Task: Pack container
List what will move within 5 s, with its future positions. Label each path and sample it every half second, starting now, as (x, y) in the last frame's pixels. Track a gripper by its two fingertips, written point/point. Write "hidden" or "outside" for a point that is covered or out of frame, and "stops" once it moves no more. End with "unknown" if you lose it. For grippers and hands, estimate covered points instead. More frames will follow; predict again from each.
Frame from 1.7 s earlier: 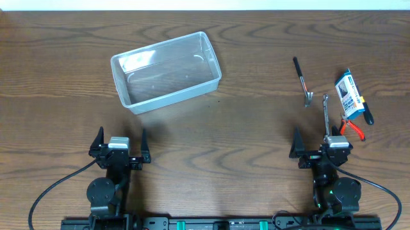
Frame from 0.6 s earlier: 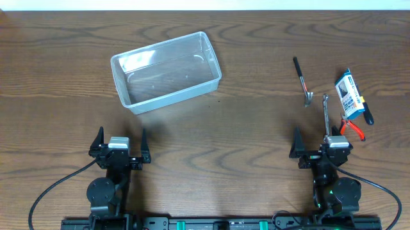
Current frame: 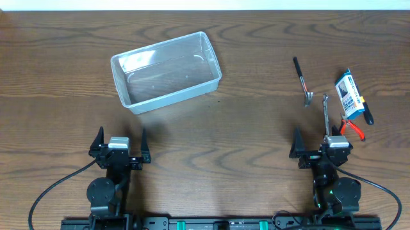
robot's left gripper: (108, 128)/(143, 130) (108, 128)/(143, 130) (108, 128)/(143, 130) (108, 128)/(143, 130) (99, 122)/(136, 122) (66, 59)/(113, 58) (86, 58)/(126, 57) (104, 74)/(126, 71) (112, 82)/(125, 78) (113, 90)/(124, 86) (114, 90)/(125, 86)
robot's right gripper: (296, 128)/(331, 126) (296, 128)/(331, 126) (296, 128)/(331, 126) (296, 128)/(331, 126) (306, 112)/(345, 110) (291, 5)/outside outside (223, 27)/(244, 13) (213, 56)/(224, 47) (215, 57)/(224, 50) (217, 64)/(223, 60)

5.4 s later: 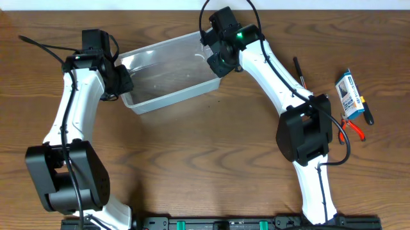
clear plastic container: (168, 72) (172, 90) (177, 91) (179, 93) (181, 92) (182, 92) (182, 91) (183, 88) (189, 81) (202, 76) (214, 72)
robot's left gripper: (114, 90)/(125, 86) (114, 90)/(125, 86) (125, 98)/(127, 97) (127, 110)/(135, 105) (135, 112)/(143, 105) (138, 119)/(146, 113) (138, 114)/(143, 109) (137, 103)/(137, 103) (141, 90)/(142, 90) (157, 84)/(157, 84) (163, 74)/(164, 74)
robot's right gripper: (218, 67)/(222, 64) (215, 68)/(224, 62) (211, 70)/(228, 58) (210, 72)/(227, 59) (211, 69)/(225, 59) (212, 68)/(224, 59) (220, 64)/(223, 62) (224, 64)/(225, 63) (233, 63)/(234, 62) (247, 62)/(248, 61) (263, 59)/(264, 59)

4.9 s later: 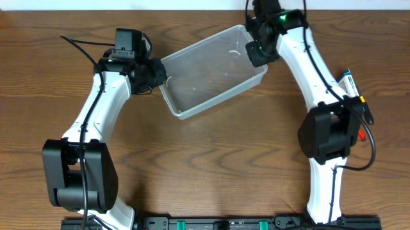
clear plastic container: (212, 72) (220, 74) (228, 75) (237, 74) (239, 77) (235, 79) (232, 80) (230, 80) (228, 80) stops
robot's left gripper: (162, 76)/(162, 76) (175, 67)/(175, 67) (178, 65)/(179, 64) (178, 65)/(179, 64) (178, 69)/(179, 69) (174, 77)/(175, 77) stops
robot's right gripper: (260, 58)/(260, 58) (274, 62)/(274, 62) (279, 65)/(280, 65) (287, 66)/(288, 66) (288, 79)/(291, 79) (284, 80)/(288, 80) (267, 86)/(284, 82) (265, 70)/(278, 67) (265, 70)/(277, 66) (264, 66)/(274, 63) (270, 51)/(270, 51)

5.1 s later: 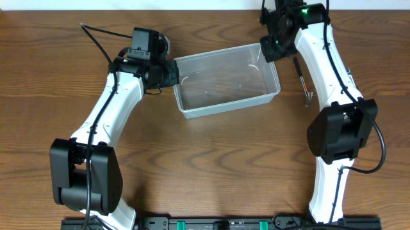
robot's left gripper: (173, 75)/(173, 75) (172, 77)/(173, 77) (171, 76)/(172, 76) (171, 77)/(172, 76) (170, 77)/(171, 76) (170, 77)/(171, 76) (148, 74)/(156, 73) (69, 95)/(98, 82) (63, 99)/(92, 85) stops
robot's right gripper: (270, 54)/(270, 54) (256, 72)/(256, 72) (256, 81)/(256, 81) (261, 89)/(261, 89) (262, 98)/(262, 98) (260, 100)/(260, 100) (249, 92)/(261, 88) (256, 43)/(284, 33) (331, 51)/(359, 49) (320, 64)/(343, 62) (298, 86)/(317, 82)

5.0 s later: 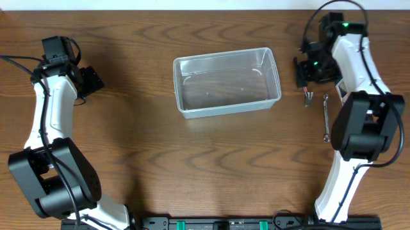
small black-handled hammer: (303, 82) (303, 82) (303, 82) (303, 82) (303, 82) hidden hidden (215, 73) (216, 82) (217, 91) (216, 96)
robot's right gripper: (296, 87)/(315, 83) (295, 99)/(311, 97) (298, 101)/(314, 99) (303, 104)/(309, 103) (305, 101)/(307, 100) (325, 29)/(328, 28) (261, 49)/(262, 47) (239, 90)/(240, 87) (240, 100)/(241, 97) (240, 103)/(241, 101) (238, 113)/(243, 100)

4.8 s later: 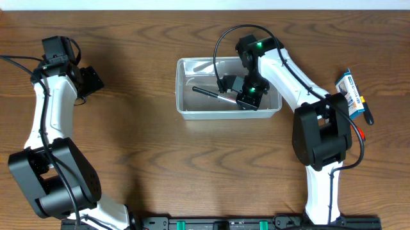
robot's right gripper: (242, 111)/(243, 109) (235, 111)/(243, 97) (246, 79)/(257, 71) (315, 52)/(341, 46) (357, 101)/(394, 99) (339, 119)/(367, 121) (327, 113)/(349, 114) (316, 103)/(336, 101) (317, 104)/(336, 101) (313, 110)/(331, 108) (312, 110)/(330, 109)

